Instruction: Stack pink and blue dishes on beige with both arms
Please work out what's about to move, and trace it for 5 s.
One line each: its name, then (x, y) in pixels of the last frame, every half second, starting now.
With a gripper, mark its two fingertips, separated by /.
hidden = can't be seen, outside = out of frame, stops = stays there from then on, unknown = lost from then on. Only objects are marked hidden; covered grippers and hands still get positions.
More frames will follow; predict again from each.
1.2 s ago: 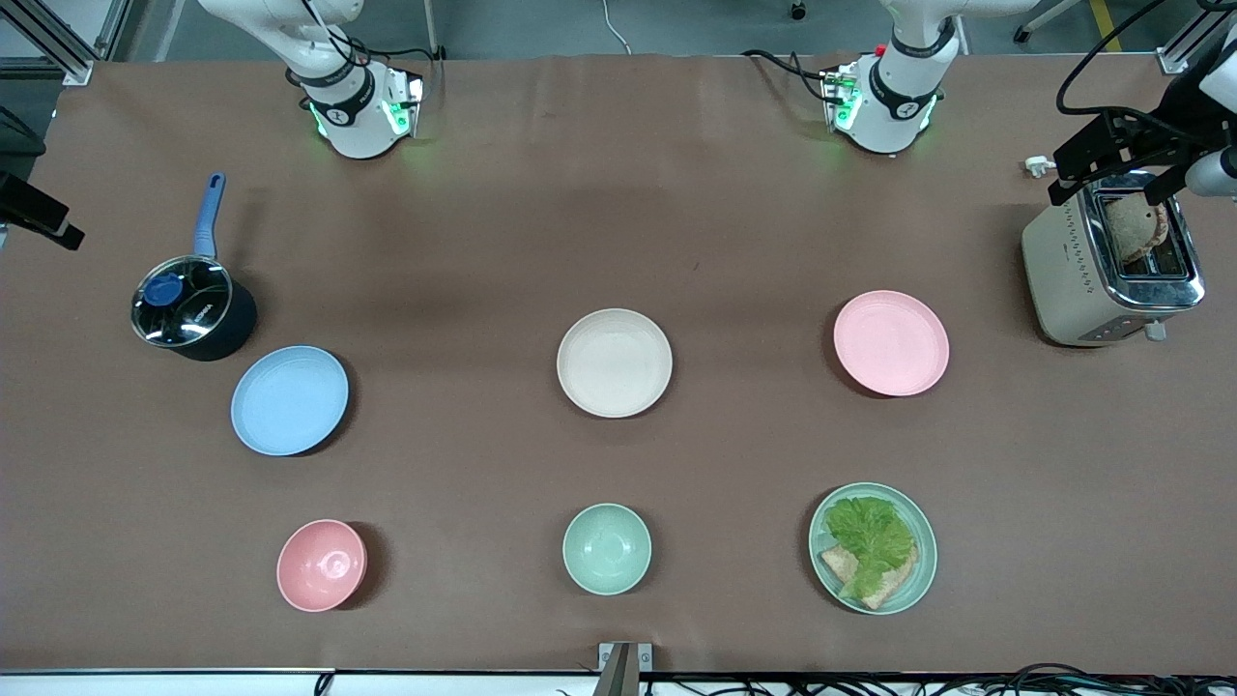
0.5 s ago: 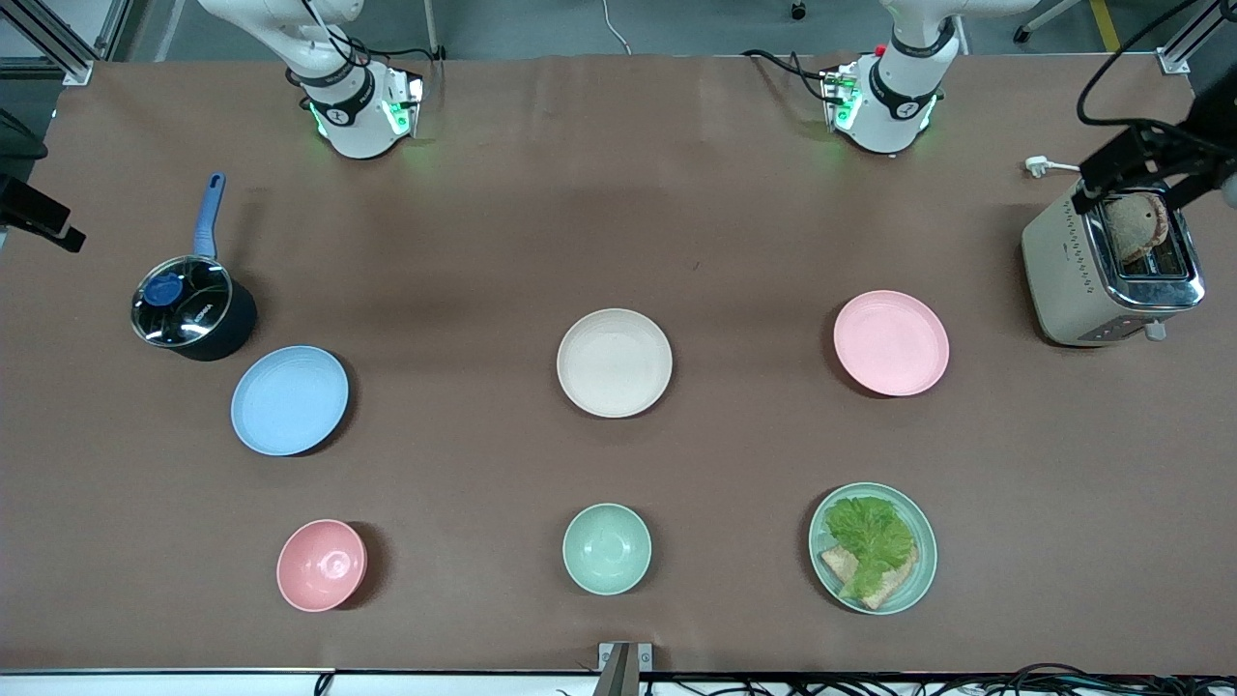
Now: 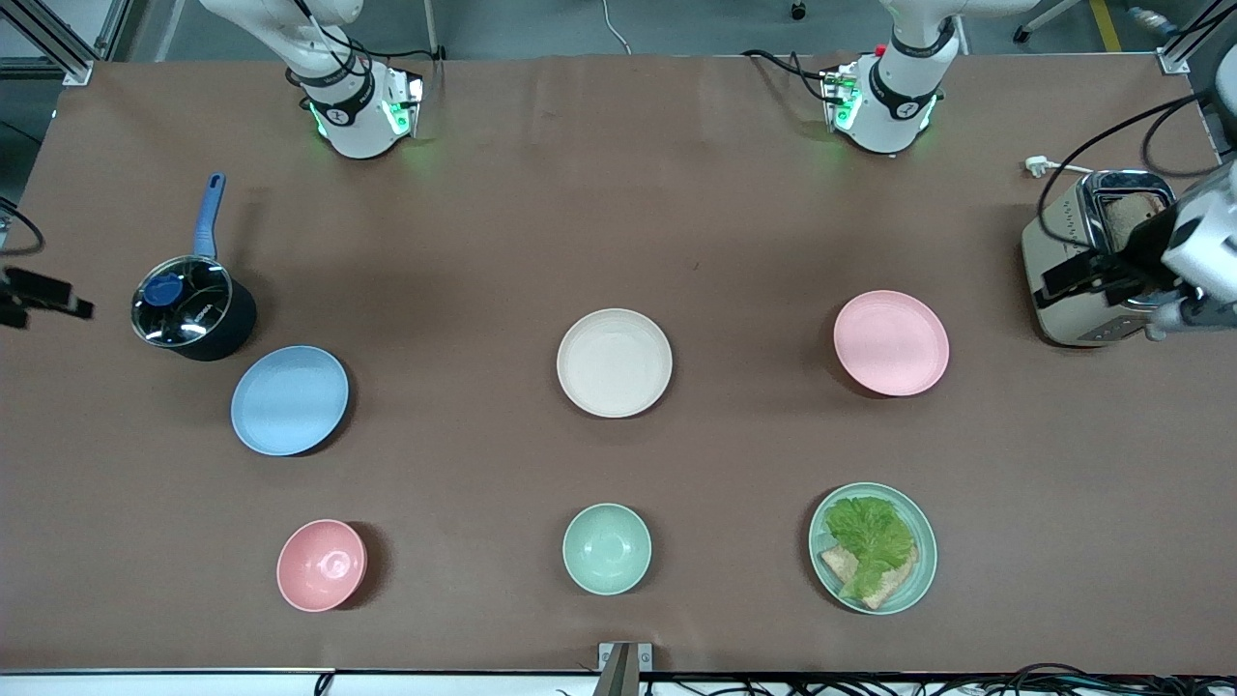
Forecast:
pink plate: (891, 342) (891, 342) (891, 342) (890, 345) (880, 349) (796, 352) (687, 359) (639, 362) (620, 362) stops
blue plate: (290, 400) (290, 400) (290, 400) (292, 400) (287, 398) (268, 381) (293, 346) (412, 329) (491, 333) (544, 340) (596, 345)
robot's left gripper: (1041, 302)/(1105, 300) (974, 342)/(1024, 345) (937, 357)/(979, 361) (928, 354)/(947, 357) (938, 357)/(941, 357) (851, 356)/(853, 356) (733, 355)/(735, 355) (687, 346)/(691, 346) (661, 348)/(693, 343) (763, 360)/(824, 356) (920, 340)/(995, 341)
robot's right gripper: (29, 320)/(90, 311) (164, 395)/(206, 383) (219, 410)/(251, 400) (244, 408)/(254, 405) (245, 405)/(248, 405) (213, 383)/(215, 383) (221, 340)/(223, 340) (357, 309)/(360, 310) (433, 314)/(436, 315) (518, 333)/(520, 334) (550, 328)/(553, 329)

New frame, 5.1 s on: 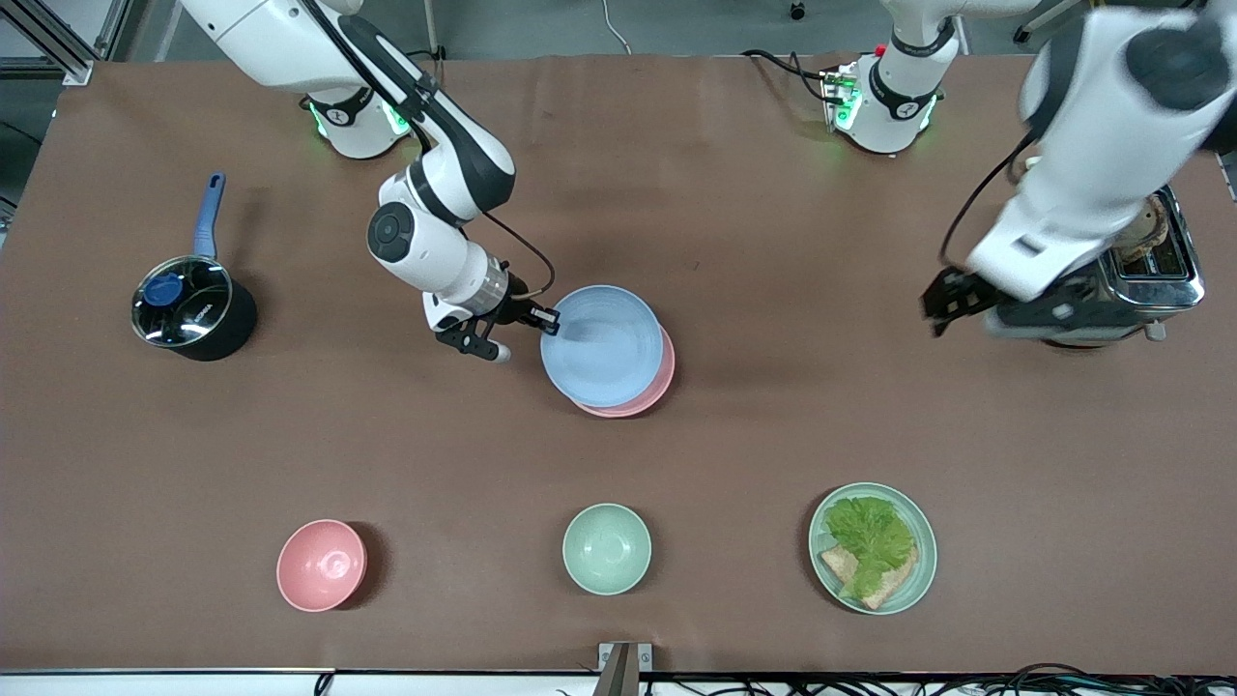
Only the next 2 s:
robot's left gripper: (939, 330)/(1015, 331) (1041, 238)/(1129, 237) (1090, 207)/(1177, 204) (1080, 212)/(1166, 210) (1071, 215)/(1156, 211)
robot's right gripper: (553, 328)/(555, 329) (553, 334)/(561, 336) (488, 322)/(529, 332) (207, 291)/(268, 313) outside/(70, 279)

